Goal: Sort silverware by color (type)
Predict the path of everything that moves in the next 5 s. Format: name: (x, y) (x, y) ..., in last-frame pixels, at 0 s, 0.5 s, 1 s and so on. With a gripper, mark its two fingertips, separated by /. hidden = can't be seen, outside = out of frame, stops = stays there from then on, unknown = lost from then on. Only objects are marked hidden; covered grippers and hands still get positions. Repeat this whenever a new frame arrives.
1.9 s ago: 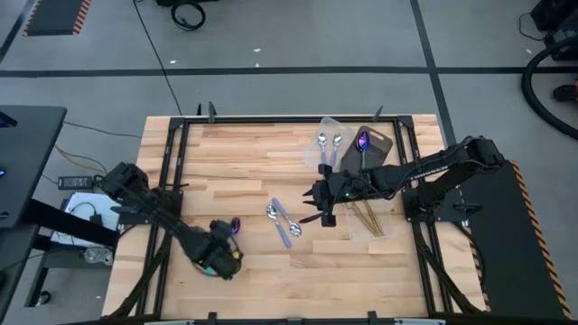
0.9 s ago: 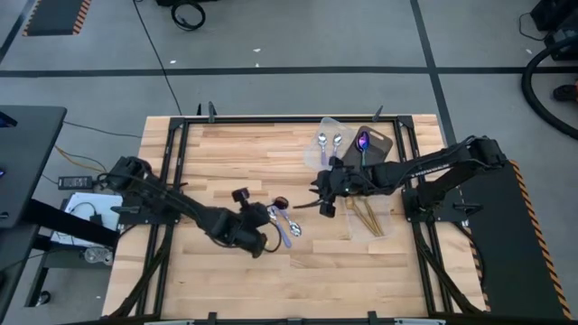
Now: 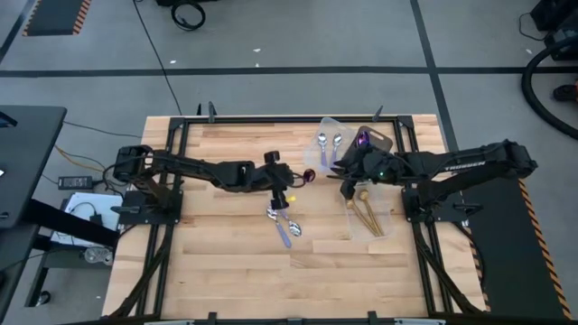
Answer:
iridescent purple spoon: (294, 179) (295, 179) (303, 162) (305, 157) (307, 154) (309, 155) (319, 148) (346, 140) (357, 148) (363, 155) (363, 156)
robot's left gripper: (292, 180)/(293, 181) (296, 176)/(296, 177) (304, 160)/(305, 161) (309, 149)/(309, 150) (310, 149)/(310, 150) (311, 153)/(312, 155) (307, 145)/(309, 151) (291, 168)/(293, 175) (286, 175)/(288, 182) (285, 177)/(287, 184) (278, 191)/(278, 198)
robot's right gripper: (331, 169)/(334, 164) (333, 166)/(336, 161) (318, 165)/(322, 159) (310, 157)/(316, 146) (307, 155)/(312, 145) (305, 154)/(306, 151) (313, 146)/(313, 145) (346, 145)/(347, 145) (364, 154)/(364, 154) (368, 161)/(371, 161) (349, 154)/(354, 152)

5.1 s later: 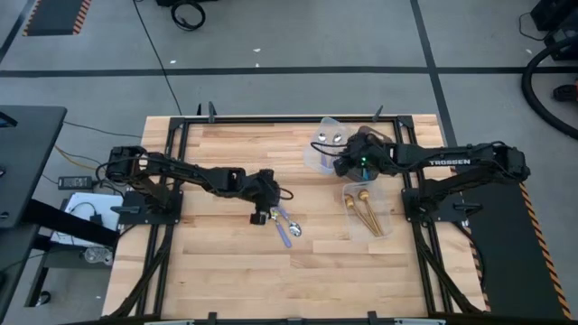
silver spoon with lavender handle: (279, 226) (279, 226) (279, 226) (280, 226) (286, 228) (306, 236) (313, 240) (313, 240) (314, 241) (316, 234) (318, 223)
robot's left gripper: (279, 198)/(278, 205) (277, 214)/(274, 221) (283, 223)/(278, 229) (278, 223)/(274, 227) (272, 223)/(271, 224) (282, 207)/(281, 207) (296, 227)/(294, 234) (310, 233)/(310, 246) (308, 239)/(307, 245) (307, 230)/(306, 230) (312, 221)/(312, 222)
robot's right gripper: (340, 153)/(344, 151) (328, 167)/(331, 163) (326, 179)/(329, 175) (325, 182)/(328, 178) (325, 182)/(328, 178) (327, 183)/(330, 178) (331, 182)/(334, 178) (332, 188)/(335, 184) (331, 197)/(334, 192) (333, 218)/(334, 212) (329, 228)/(331, 216)

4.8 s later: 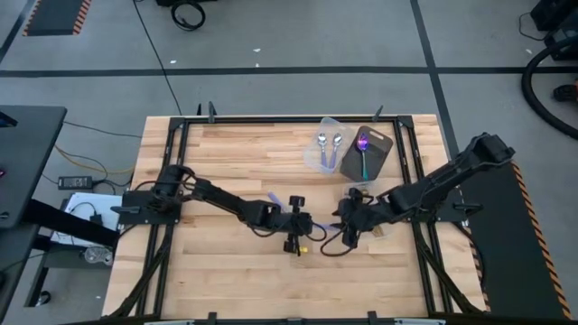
silver spoon with lavender handle: (317, 226) (319, 219) (321, 207) (325, 185) (330, 163) (331, 149) (328, 148) (325, 149) stops
robot's left gripper: (310, 224)/(310, 225) (315, 215)/(315, 216) (316, 212)/(316, 213) (305, 201)/(305, 209) (294, 211)/(293, 219) (291, 204)/(290, 212) (283, 201)/(282, 209) (276, 203)/(274, 210) (272, 207)/(269, 214) stops
robot's right gripper: (331, 225)/(333, 215) (326, 226)/(327, 214) (325, 217)/(325, 214) (328, 205)/(329, 203) (327, 168)/(329, 167) (331, 151)/(332, 151) (323, 146)/(324, 146) stops

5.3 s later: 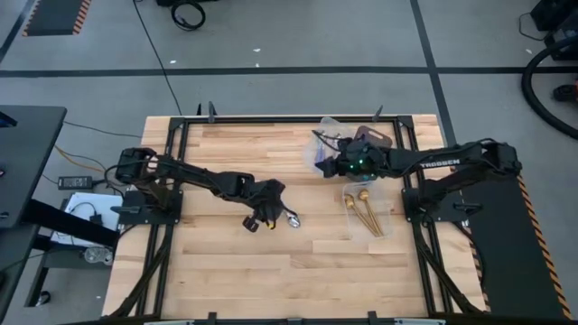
silver spoon with lavender handle: (284, 209) (284, 209) (284, 209) (287, 206) (290, 202) (298, 189) (309, 171) (320, 153) (324, 148) stops
robot's left gripper: (280, 209)/(275, 216) (290, 212)/(285, 218) (291, 214)/(286, 220) (289, 219)/(289, 220) (293, 213)/(293, 213) (304, 196)/(304, 196) (318, 158)/(318, 158) (331, 143)/(331, 143) (327, 143)/(328, 145) (323, 154)/(324, 162) (293, 169)/(293, 177)
robot's right gripper: (316, 163)/(321, 163) (313, 175)/(318, 173) (311, 178)/(316, 175) (312, 184)/(316, 182) (314, 192)/(319, 188) (321, 181)/(326, 177) (343, 158)/(348, 154) (349, 149)/(353, 146) (346, 153)/(350, 150) (348, 159)/(351, 155) (358, 151)/(358, 151)

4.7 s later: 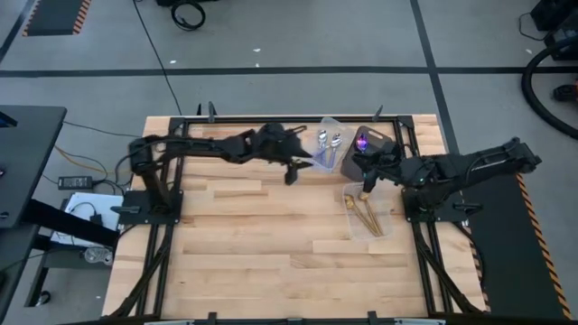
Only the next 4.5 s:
robot's left gripper: (313, 160)/(313, 167) (278, 179)/(278, 187) (250, 186)/(249, 194) (236, 189)/(235, 196) (234, 193)/(232, 201) stops
robot's right gripper: (352, 157)/(354, 155) (355, 152)/(356, 152) (350, 155)/(350, 155) (360, 156)/(360, 156) (357, 165)/(357, 164) stops

